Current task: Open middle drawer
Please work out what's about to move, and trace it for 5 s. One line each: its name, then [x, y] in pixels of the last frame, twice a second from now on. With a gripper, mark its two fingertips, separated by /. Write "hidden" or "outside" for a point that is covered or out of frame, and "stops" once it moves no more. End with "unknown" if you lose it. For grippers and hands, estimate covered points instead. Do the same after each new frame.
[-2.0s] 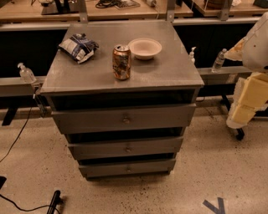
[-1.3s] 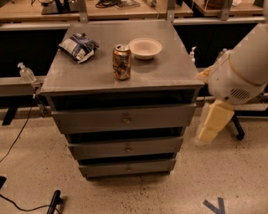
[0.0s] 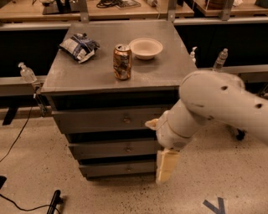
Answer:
robot gripper: [146, 124]/[159, 183] [136, 137]/[151, 187] [137, 138]/[149, 187] [139, 140]/[151, 187] [143, 141]/[153, 186] [147, 143]/[155, 185] [146, 140]/[152, 179] [143, 136]/[148, 171] [142, 135]/[144, 165] [141, 138]/[143, 171] [140, 141]/[143, 172]

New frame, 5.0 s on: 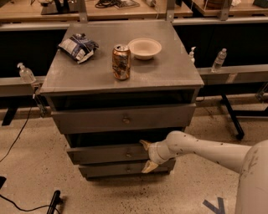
robot gripper: [140, 141]/[143, 172] [140, 141]/[142, 172] [139, 142]/[142, 172] [139, 142]/[144, 176] [140, 141]/[146, 177] [141, 138]/[147, 175] [143, 136]/[148, 173] [141, 140]/[145, 173] [137, 143]/[142, 172] stops

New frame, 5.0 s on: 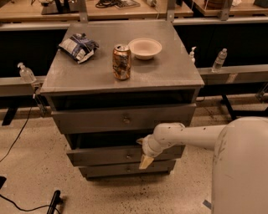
gray wooden drawer with knob: [126, 150] [126, 151] [126, 151] [126, 151] [126, 152] [126, 152] [126, 152] [126, 152] [126, 154] [126, 158] [126, 159]
robot gripper: [137, 141]/[140, 168] [135, 145]/[140, 174] [134, 148]/[139, 180] [134, 148]/[140, 177] [134, 148]/[140, 174] [134, 147]/[140, 171] [136, 144]/[140, 167] [134, 145]/[139, 171] [132, 151]/[139, 180] [132, 160]/[139, 186] [133, 163]/[140, 189]

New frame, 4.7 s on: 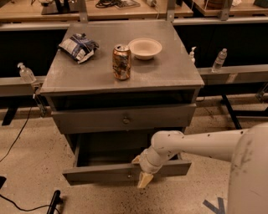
robot gripper: [131, 163]/[139, 188] [134, 163]/[141, 189] [135, 157]/[141, 182] [136, 151]/[139, 171] [137, 151]/[138, 160] [137, 151]/[138, 153] [133, 155]/[134, 157] [129, 161]/[130, 163] [128, 164]/[130, 166] [129, 166]/[130, 168] [132, 161]/[133, 164]

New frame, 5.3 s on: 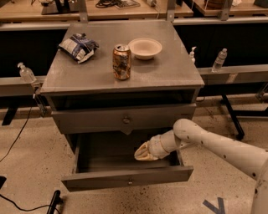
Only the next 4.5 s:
robot gripper: [134, 156]/[136, 159] [138, 152]/[140, 155] [142, 150]/[144, 153] [138, 156]/[140, 158] [131, 160]/[133, 162] [128, 163]/[130, 165] [125, 169]/[126, 171] [127, 172]/[128, 174] [136, 169]/[138, 172] [144, 166]/[146, 169]

